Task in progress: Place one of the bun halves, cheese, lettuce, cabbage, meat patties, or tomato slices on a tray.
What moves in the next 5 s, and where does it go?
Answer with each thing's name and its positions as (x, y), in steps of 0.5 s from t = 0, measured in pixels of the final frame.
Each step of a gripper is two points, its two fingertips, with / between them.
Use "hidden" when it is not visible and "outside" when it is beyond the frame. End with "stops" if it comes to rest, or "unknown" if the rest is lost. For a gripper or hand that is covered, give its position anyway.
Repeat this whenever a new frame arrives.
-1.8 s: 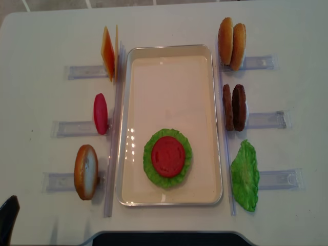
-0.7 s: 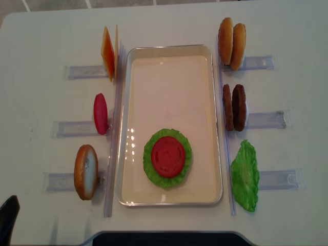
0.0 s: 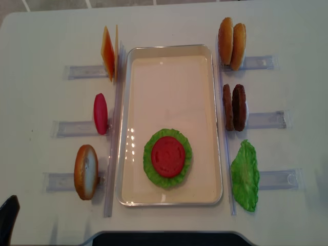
left gripper: (15, 196)/(0, 199) (13, 196)/(0, 199) (7, 196)/(0, 199) (3, 196)/(0, 199) outside outside outside outside outside outside outside
right gripper: outside outside outside (309, 73)/(322, 74) (276, 73)/(301, 74) (242, 79)/(265, 78) (218, 87)/(240, 84) (216, 97)/(238, 94) (216, 101)/(237, 98) (215, 100)/(237, 98) (215, 106)/(235, 103)

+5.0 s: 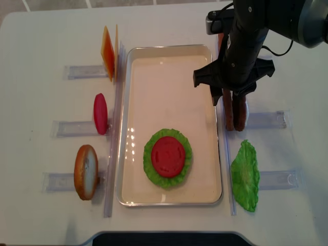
brown meat patty: (228, 108) (228, 108) (228, 108) (230, 108) (233, 106) (231, 95) (220, 89) (195, 99) (174, 114) (155, 128) (151, 144)
right gripper: (215, 106)/(235, 103) (214, 109)/(234, 105) (219, 106)/(233, 104) (226, 104)/(233, 103) (230, 100)/(236, 100) (229, 88)/(235, 87) (220, 82)/(225, 80) (196, 93)/(202, 92) (177, 107)/(182, 107) (158, 122)/(164, 123) (152, 138)/(158, 138)

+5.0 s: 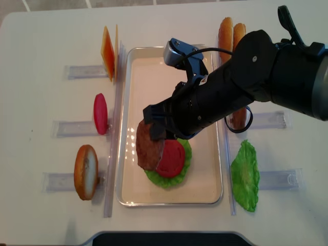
brown meat patty: (150, 145) (158, 144) (159, 149) (160, 150) (163, 150) (165, 152) (165, 153) (166, 152) (167, 152) stops
right gripper: (152, 138)/(157, 138) (161, 137)/(166, 138) (162, 142)/(167, 143) (163, 143)/(169, 144) (166, 142)/(171, 143) (169, 144)/(173, 145) (169, 145)/(173, 146) (168, 143)/(175, 146) (172, 135)/(183, 139) (181, 122)/(195, 126) (189, 110)/(207, 112)

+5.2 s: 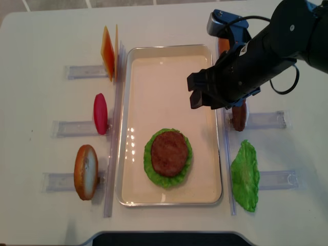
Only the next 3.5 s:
right gripper: (192, 106)/(211, 108) (222, 90)/(244, 88) (252, 76)/(275, 72) (286, 71)/(300, 69) (320, 66)/(324, 66) outside outside outside

